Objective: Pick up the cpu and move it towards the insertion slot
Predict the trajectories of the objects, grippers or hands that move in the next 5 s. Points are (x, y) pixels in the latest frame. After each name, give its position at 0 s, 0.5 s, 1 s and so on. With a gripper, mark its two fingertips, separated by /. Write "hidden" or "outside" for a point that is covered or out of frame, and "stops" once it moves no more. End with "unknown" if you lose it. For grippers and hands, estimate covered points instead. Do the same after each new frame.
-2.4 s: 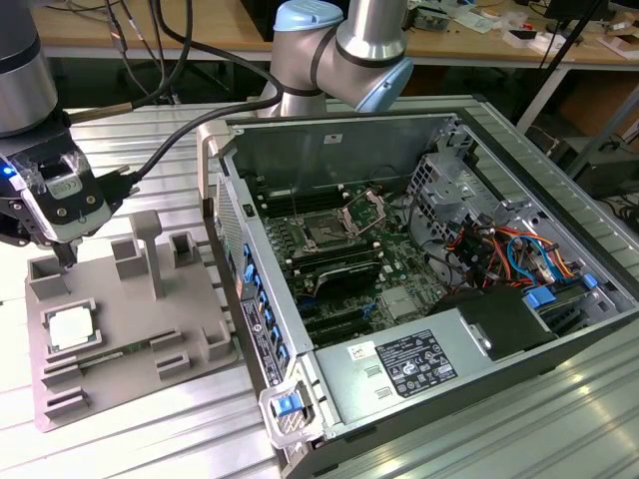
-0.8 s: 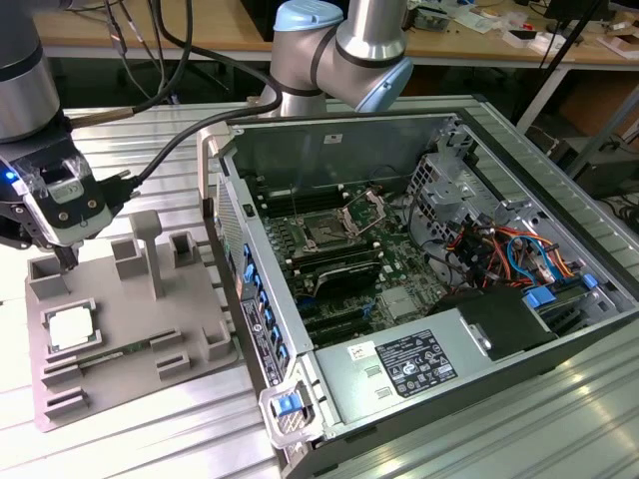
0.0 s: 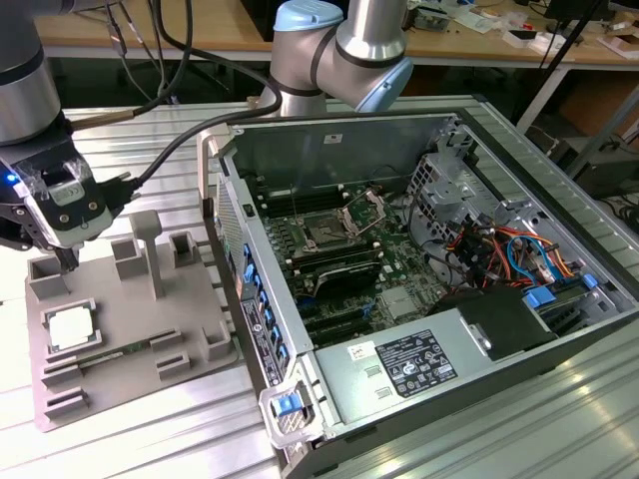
gripper: (70, 261)/(69, 261) (70, 261)/(69, 261) (70, 262)/(70, 262) (71, 263)/(70, 263) (72, 265)/(71, 265) (72, 266)/(71, 266) (73, 267)/(72, 267) (73, 267)/(72, 268) (71, 269)/(71, 269) (69, 272)/(68, 272) (68, 274)/(68, 274)

